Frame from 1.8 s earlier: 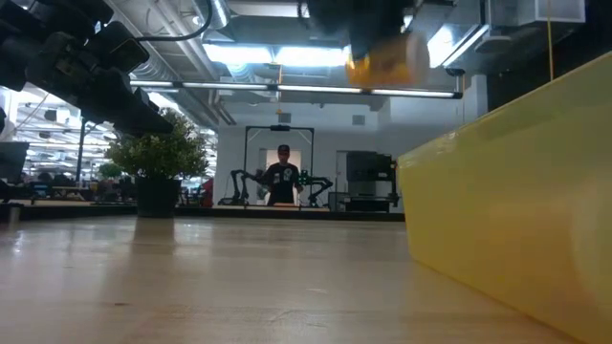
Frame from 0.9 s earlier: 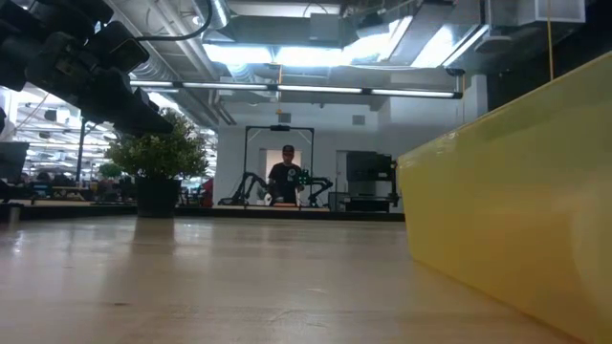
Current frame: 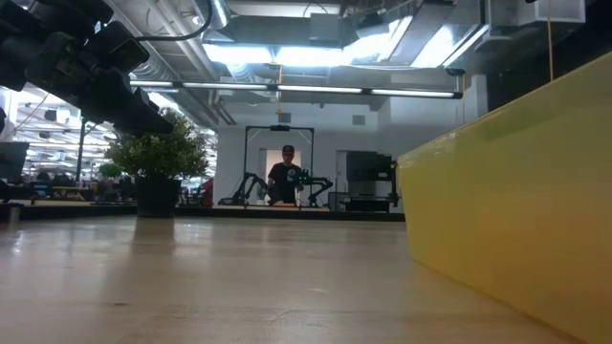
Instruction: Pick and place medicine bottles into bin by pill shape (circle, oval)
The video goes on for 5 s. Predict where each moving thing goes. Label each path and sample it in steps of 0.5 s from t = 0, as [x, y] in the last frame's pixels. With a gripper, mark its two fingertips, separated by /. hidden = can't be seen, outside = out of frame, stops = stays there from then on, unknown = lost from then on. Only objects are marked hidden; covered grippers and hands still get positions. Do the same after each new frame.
robot's right gripper: outside outside/[543, 4] outside/[562, 19] [517, 9]/[544, 32] [539, 96]/[562, 115] [495, 116]/[528, 136] [463, 130]/[498, 144] [482, 160]/[517, 169] [472, 179]/[508, 182] [427, 180]/[464, 181] [400, 153]/[435, 160]

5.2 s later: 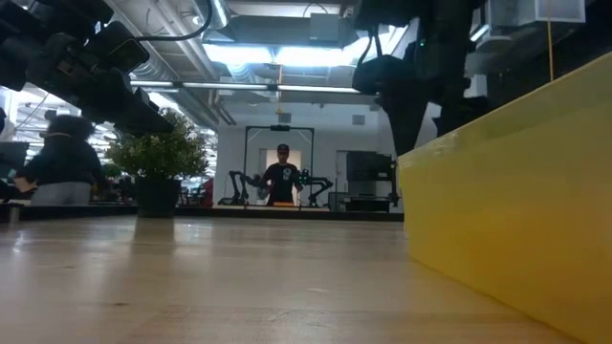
amber pill bottle with white cap: hidden [402, 217] [404, 217] [406, 218] [400, 217] [395, 203] [370, 111] [384, 23] hidden hidden [518, 59]
robot's right gripper: [404, 162]/[440, 169] [390, 180]/[426, 186] [405, 177]/[413, 182] [414, 229]/[415, 220] [405, 238]/[413, 229] [403, 236]/[416, 233] [378, 133]/[394, 138] [357, 11]/[376, 30] outside [544, 13]/[566, 25] [521, 62]/[547, 94]

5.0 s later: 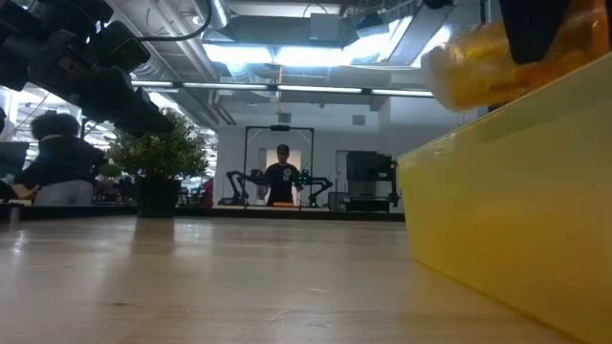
robot's left gripper: [171, 129]/[168, 126] [176, 120]/[172, 118] [165, 90]/[161, 86] [154, 70]/[150, 66] [154, 80]/[149, 76] stops
robot's right gripper: [521, 62]/[547, 94] [564, 42]/[559, 94] [595, 51]/[572, 87] [544, 61]/[533, 77] outside outside/[426, 21] [492, 12]/[457, 41] [505, 34]/[480, 59] [520, 47]/[496, 71] [541, 6]/[513, 38] [532, 63]/[505, 86]

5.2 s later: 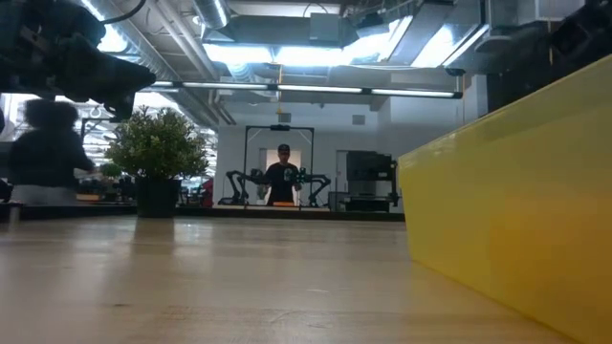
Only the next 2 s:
robot's right gripper: [530, 78]/[504, 100] [504, 71]/[483, 94] [499, 68]/[479, 91] stops

